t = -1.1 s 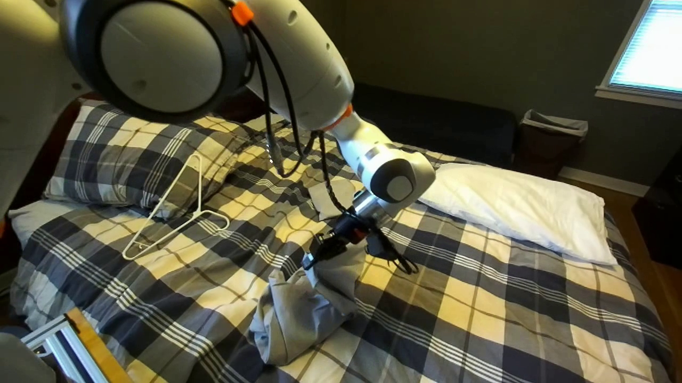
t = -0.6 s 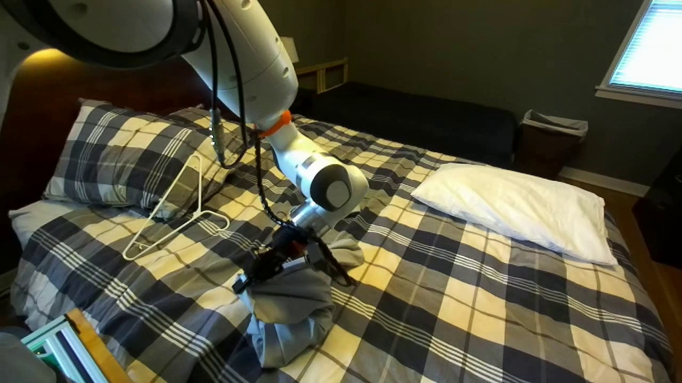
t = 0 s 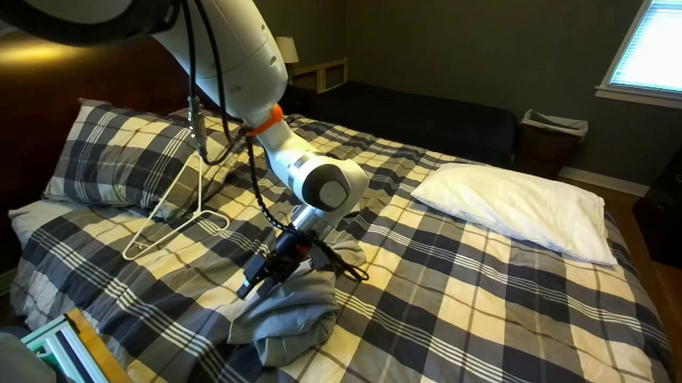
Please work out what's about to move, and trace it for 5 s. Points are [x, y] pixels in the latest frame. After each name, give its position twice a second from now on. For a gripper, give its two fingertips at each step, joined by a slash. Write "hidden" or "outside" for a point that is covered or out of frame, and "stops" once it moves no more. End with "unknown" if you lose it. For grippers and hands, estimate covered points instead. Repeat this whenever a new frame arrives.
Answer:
gripper: [259, 296]/[242, 297] [310, 268]/[284, 278] [340, 245]/[312, 257] [339, 237]/[309, 246] [357, 232]/[328, 232] [366, 241]/[339, 237] [367, 248]/[343, 242] [353, 247]/[343, 245] [347, 248]/[347, 248] [338, 248]/[337, 248] [323, 248]/[322, 248]

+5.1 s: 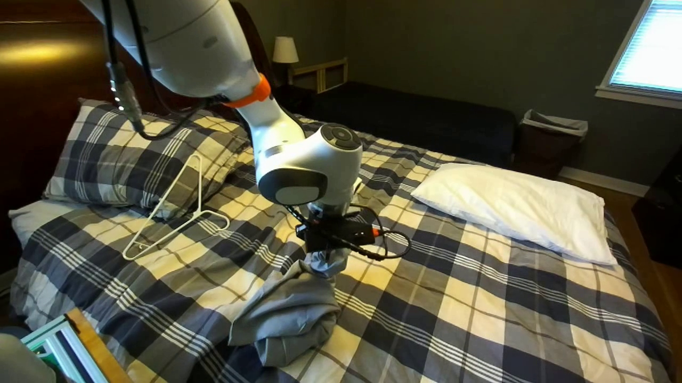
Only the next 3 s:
gray cloth garment: [291, 310] [291, 310] [287, 321] [285, 323] stops
gripper: [320, 248]/[320, 248] [318, 253]/[317, 253] [279, 297]/[278, 297] [268, 305]/[267, 305] [262, 323]/[261, 323] [264, 335]/[251, 336] [276, 302]/[241, 312]

